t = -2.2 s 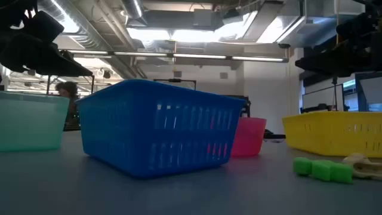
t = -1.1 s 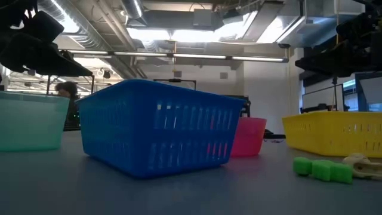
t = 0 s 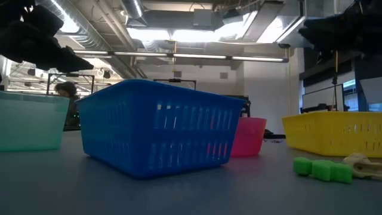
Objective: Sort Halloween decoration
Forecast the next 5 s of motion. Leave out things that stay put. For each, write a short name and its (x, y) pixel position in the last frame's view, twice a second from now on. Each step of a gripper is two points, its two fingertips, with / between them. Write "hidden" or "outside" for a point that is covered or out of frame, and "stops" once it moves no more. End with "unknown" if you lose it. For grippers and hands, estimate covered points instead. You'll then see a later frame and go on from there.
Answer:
robot's left gripper: (93, 67)/(87, 65) (97, 53)/(92, 49) stops
robot's right gripper: (304, 21)/(299, 28) (280, 24)/(283, 34) (272, 85)/(280, 84) (274, 125)/(282, 121) (272, 136)/(280, 133) (273, 140)/(283, 138) (274, 145)/(283, 143) (275, 146)/(283, 144) (277, 146)/(281, 145) stops

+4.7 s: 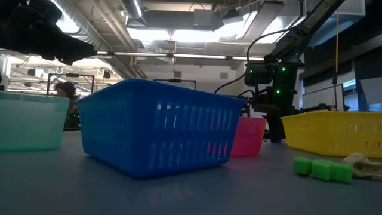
small purple decoration: (276, 142) (276, 142) (279, 123) (296, 113) (322, 108) (327, 107) (326, 107) hidden hidden hidden hidden
robot's left gripper: (97, 53)/(92, 49) (97, 53)/(92, 49) (97, 53)/(92, 49) (97, 53)/(92, 49) (97, 53)/(92, 49) (97, 53)/(92, 49) (98, 50)/(93, 46) (102, 27)/(98, 20) (123, 38)/(121, 30) (161, 27)/(163, 19) (186, 54)/(191, 49)
robot's right gripper: (277, 146)/(280, 146) (276, 142)/(279, 142) (280, 122)/(282, 123) (294, 109)/(294, 112) (334, 104)/(329, 108) (332, 106)/(327, 109) (334, 105)/(326, 109) (338, 103)/(324, 110) (300, 83)/(288, 86) (301, 80)/(290, 81) (295, 87)/(289, 87)

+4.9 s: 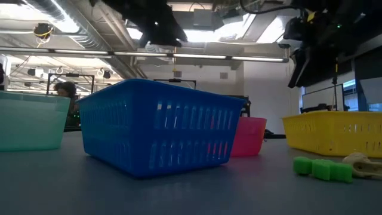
robot's left gripper: (184, 47)/(189, 42) (183, 82)/(188, 79) (167, 117)/(171, 116) (159, 133)/(163, 133) (150, 141)/(153, 142) (151, 141)/(153, 142) (151, 141)/(152, 142) (152, 141)/(152, 141) (160, 127)/(161, 127) (166, 94)/(166, 94) (133, 99)/(133, 99)
robot's right gripper: (297, 86)/(290, 87) (296, 87)/(289, 87) (295, 86)/(289, 87) (295, 86)/(289, 87) (295, 86)/(289, 87) (295, 86)/(289, 87) (295, 86)/(289, 87) (295, 86)/(289, 87) (295, 86)/(288, 87) (292, 85)/(286, 86) (289, 83)/(284, 84)

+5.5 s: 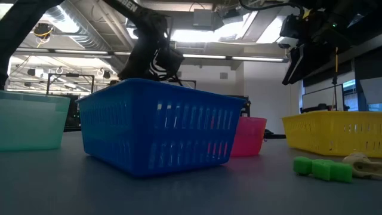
robot's left gripper: (114, 109)/(114, 109) (111, 110)/(111, 110) (115, 111)/(114, 112) (116, 111)/(116, 113) (139, 90)/(141, 90) (140, 67)/(142, 63) (141, 54)/(142, 48) stops
robot's right gripper: (289, 83)/(284, 84) (289, 83)/(284, 84) (289, 83)/(284, 84) (290, 83)/(284, 84) (276, 73)/(275, 78) (248, 56)/(250, 62) (236, 93)/(242, 95) (235, 121)/(243, 124) (233, 131)/(242, 132) (231, 137)/(239, 138) (231, 142)/(238, 141)

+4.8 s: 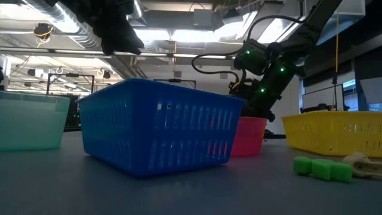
small beige decoration: hidden hidden hidden hidden hidden (238, 108) (230, 96) hidden hidden hidden hidden
robot's left gripper: (141, 54)/(142, 47) (141, 54)/(142, 47) (141, 54)/(142, 47) (141, 54)/(142, 47) (141, 54)/(142, 47) (141, 54)/(142, 47) (141, 54)/(142, 47) (141, 54)/(142, 47) (156, 40)/(157, 32) (191, 56)/(196, 51) (204, 76)/(210, 73)
robot's right gripper: (231, 137)/(239, 137) (232, 145)/(237, 144) (232, 145)/(235, 144) (232, 143)/(234, 143) (227, 128)/(229, 129) (226, 104)/(226, 107) (237, 97)/(233, 100) (238, 98)/(234, 102) (244, 89)/(235, 98) (248, 60)/(243, 63) (239, 61)/(237, 63)

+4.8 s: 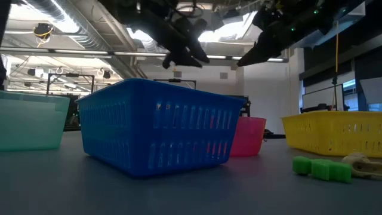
robot's left gripper: (204, 67)/(210, 63) (197, 90)/(203, 88) (196, 112)/(202, 109) (204, 97)/(209, 95) (196, 117)/(202, 116) (191, 121)/(198, 120) (192, 130)/(199, 129) (194, 130)/(201, 128) (192, 133)/(200, 130) (190, 135)/(198, 131) (190, 136)/(197, 132)

